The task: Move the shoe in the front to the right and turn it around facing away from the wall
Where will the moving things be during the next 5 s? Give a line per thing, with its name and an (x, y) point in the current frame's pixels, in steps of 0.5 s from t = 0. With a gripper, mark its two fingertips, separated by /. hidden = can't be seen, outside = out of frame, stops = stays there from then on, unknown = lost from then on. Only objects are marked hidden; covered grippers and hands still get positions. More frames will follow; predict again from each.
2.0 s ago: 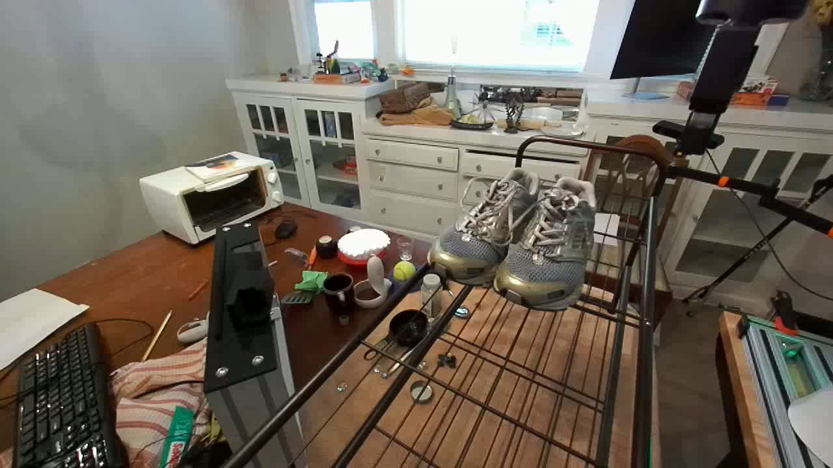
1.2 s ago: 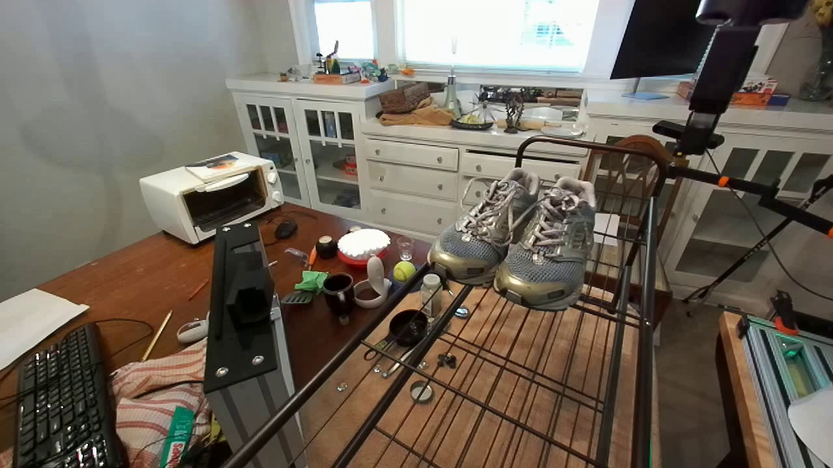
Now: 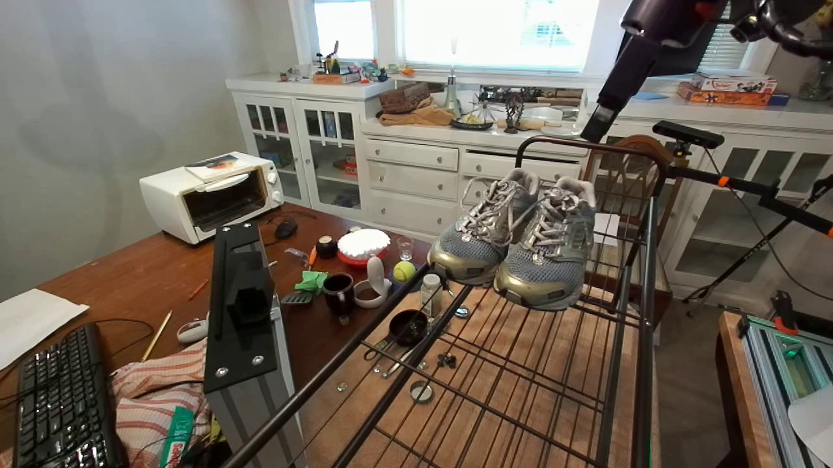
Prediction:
gray and gold running shoe: (549, 246) (549, 246) (549, 246) (549, 246) (549, 246) (562, 235) (584, 218) (599, 207) (611, 200) (612, 200) (593, 200)
gripper: (597, 133)/(589, 142) (582, 169)/(584, 187) (570, 187)/(573, 208) (563, 201)/(566, 223) (556, 219)/(556, 230) (558, 217)/(559, 222) (591, 195)/(593, 198) (604, 180)/(609, 182) (619, 179)/(626, 182) (616, 181)/(622, 184) (593, 178)/(600, 183)

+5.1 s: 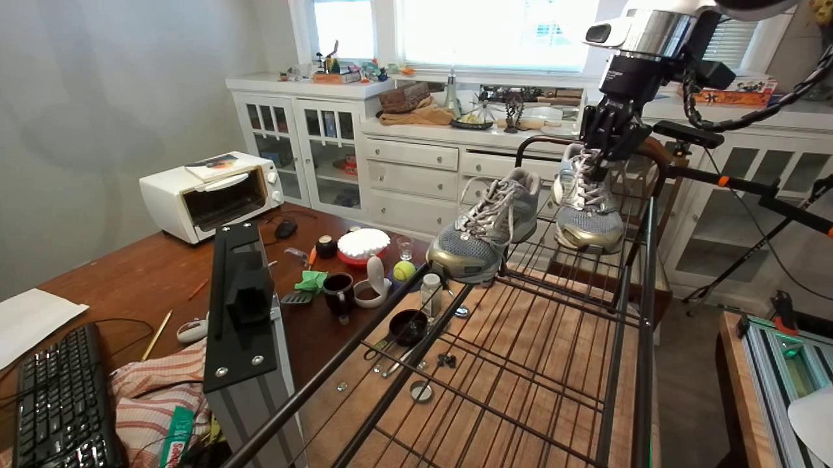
gripper: (585, 173)/(596, 181) (583, 155)/(589, 173) (600, 143)/(584, 156) (617, 145)/(583, 150) (609, 154)/(565, 151) (603, 164)/(555, 157) (599, 177)/(553, 173) (582, 176)/(560, 176) (576, 170)/(565, 173) (576, 158)/(570, 161) (576, 159)/(573, 162)

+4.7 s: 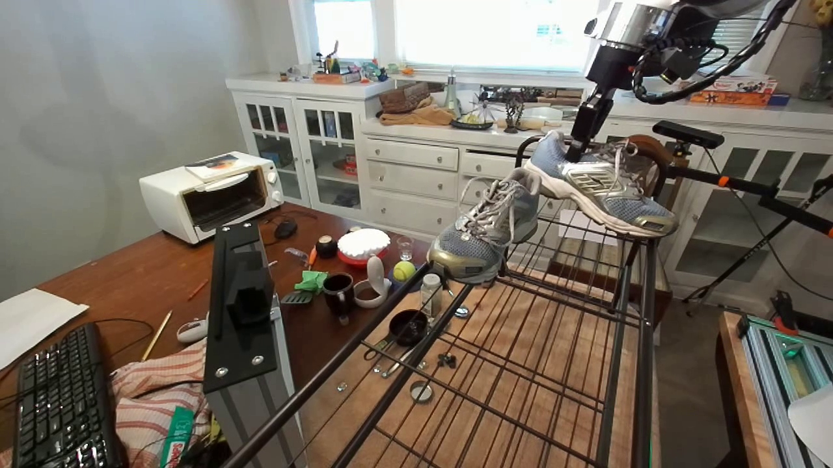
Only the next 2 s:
gripper: (576, 158)/(572, 161) (577, 156)/(573, 162) (580, 136)/(573, 146) (596, 113)/(586, 121) (623, 97)/(613, 107)

